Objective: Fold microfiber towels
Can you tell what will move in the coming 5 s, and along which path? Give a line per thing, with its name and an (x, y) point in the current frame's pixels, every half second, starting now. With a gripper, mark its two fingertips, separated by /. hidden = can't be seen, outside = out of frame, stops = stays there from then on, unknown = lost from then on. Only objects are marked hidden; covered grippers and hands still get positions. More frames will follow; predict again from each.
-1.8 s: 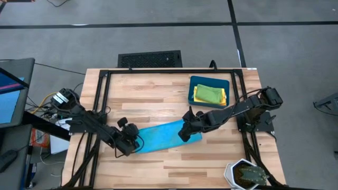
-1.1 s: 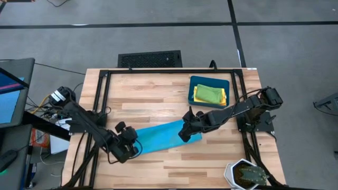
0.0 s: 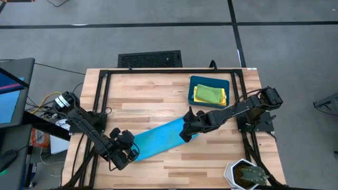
blue microfiber towel: (160, 139) (156, 139) (153, 140) (152, 141) stops
robot's left gripper: (132, 141)/(132, 141) (127, 140)/(127, 140) (124, 145)/(124, 145) (120, 146)/(121, 147) (114, 145)/(119, 150) (141, 151)/(141, 151) (138, 160)/(138, 160) (138, 162)/(138, 162) (141, 159)/(141, 159) (133, 170)/(133, 170) (128, 161)/(128, 161)
robot's right gripper: (184, 129)/(189, 124) (184, 129)/(188, 124) (182, 134)/(186, 128) (182, 133)/(186, 128) (179, 129)/(183, 124) (180, 134)/(181, 131) (181, 138)/(182, 138) (172, 141)/(172, 141) (163, 151)/(163, 151) stops

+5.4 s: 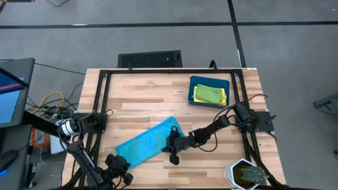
robot's left gripper: (130, 164)/(130, 164) (128, 168)/(128, 168) (129, 167)/(129, 167) (129, 168)/(129, 168) (126, 161)/(126, 161) (131, 154)/(131, 154) (146, 152)/(146, 152) (148, 149)/(148, 149) (128, 149)/(128, 149) (122, 148)/(122, 148) (127, 137)/(127, 137)
robot's right gripper: (163, 152)/(163, 151) (163, 145)/(163, 144) (182, 132)/(187, 128) (184, 133)/(189, 128) (182, 126)/(187, 121) (169, 134)/(172, 130) (181, 134)/(181, 134) (181, 135)/(181, 134) (177, 127)/(178, 126) (173, 122)/(173, 121) (175, 119)/(175, 118)

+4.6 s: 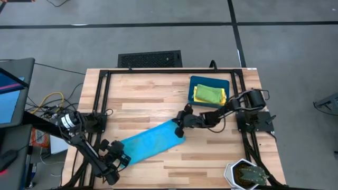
blue microfiber towel: (151, 142) (156, 137) (160, 135) stops
robot's left gripper: (122, 146)/(122, 146) (129, 135)/(129, 135) (135, 128)/(135, 128) (146, 130)/(146, 130) (140, 132)/(140, 132) (138, 132)/(138, 132) (139, 129)/(139, 129) (145, 127)/(145, 127) (174, 139)/(174, 139) (173, 145)/(173, 145) (168, 143)/(168, 143)
robot's right gripper: (172, 121)/(172, 120) (176, 118)/(177, 117) (182, 115)/(182, 115) (184, 117)/(184, 117) (186, 123)/(186, 123) (189, 124)/(189, 123) (189, 142)/(189, 142) (189, 144)/(189, 144) (194, 145)/(196, 142) (189, 146)/(194, 143) (190, 146)/(193, 144)

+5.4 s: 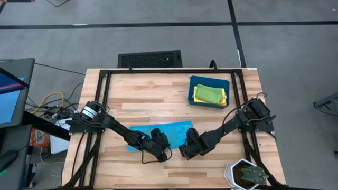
blue microfiber towel: (161, 136) (162, 137) (162, 138) (160, 137) (158, 135) (157, 136) (156, 137) (155, 137) stops
robot's left gripper: (169, 145)/(169, 145) (169, 147)/(169, 147) (170, 147)/(170, 147) (168, 147)/(168, 147) (164, 141)/(164, 141) (176, 142)/(176, 142) (177, 147)/(177, 147) (172, 152)/(172, 152) (151, 142)/(151, 142) (146, 145)/(146, 145) (145, 147)/(145, 147)
robot's right gripper: (191, 144)/(191, 144) (191, 139)/(192, 139) (184, 140)/(185, 140) (186, 140)/(186, 139) (188, 144)/(188, 144) (187, 143)/(188, 143) (187, 145)/(188, 144) (179, 146)/(180, 146) (168, 149)/(168, 148) (164, 149)/(165, 147) (158, 149)/(159, 142)

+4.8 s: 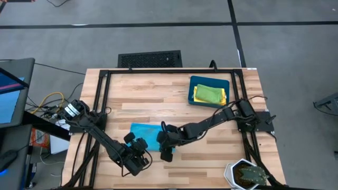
robot's right gripper: (160, 149)/(161, 143) (158, 146)/(159, 139) (188, 143)/(186, 135) (187, 145)/(185, 138) (182, 137)/(182, 136) (171, 132)/(171, 131) (161, 134)/(161, 133) (161, 141)/(159, 135) (161, 141)/(158, 133) stops

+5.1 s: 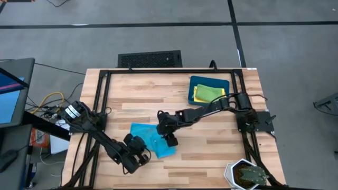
robot's right gripper: (162, 139)/(160, 132) (154, 139)/(151, 132) (151, 140)/(149, 134) (155, 140)/(153, 134) (155, 137)/(154, 136) (157, 131)/(157, 130) (160, 128)/(160, 127) (161, 127)/(160, 124) (163, 123)/(163, 117) (166, 139)/(166, 135) (162, 135)/(162, 132)

